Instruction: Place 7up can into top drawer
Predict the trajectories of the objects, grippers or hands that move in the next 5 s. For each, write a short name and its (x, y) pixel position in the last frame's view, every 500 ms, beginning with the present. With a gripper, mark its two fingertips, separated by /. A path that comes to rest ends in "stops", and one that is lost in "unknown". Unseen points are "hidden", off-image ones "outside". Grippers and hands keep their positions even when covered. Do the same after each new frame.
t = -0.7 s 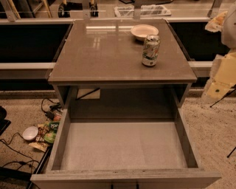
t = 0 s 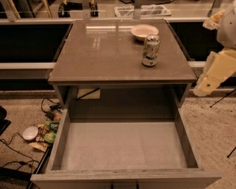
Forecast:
7up soda can: (151, 51) (151, 51) (151, 51) (151, 51) (151, 51) (152, 50) (155, 48) (159, 45) (143, 55) (122, 70) (111, 85)
robot gripper: (197, 93)/(204, 25) (181, 78)/(194, 24) (165, 64)/(185, 23) (151, 54)/(174, 25) (144, 54)/(159, 32) (139, 53)/(151, 37) (143, 51)/(154, 37) (146, 49)/(157, 37) (131, 60)/(141, 47) (111, 76)/(121, 62) (101, 90)/(110, 78)

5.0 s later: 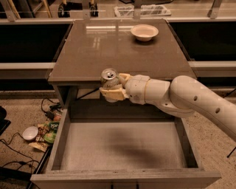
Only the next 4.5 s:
7up soda can: (111, 85) (113, 89) (117, 104) (116, 113) (115, 121) (114, 121) (114, 122) stops
robot gripper: (101, 90)/(110, 78) (103, 95)/(112, 82) (108, 109)/(117, 97) (108, 118)/(116, 105) (108, 127)/(115, 114) (106, 127)/(114, 114) (107, 133)/(117, 109) (109, 136)/(121, 101) (114, 127)/(123, 90) (121, 113)/(128, 74)

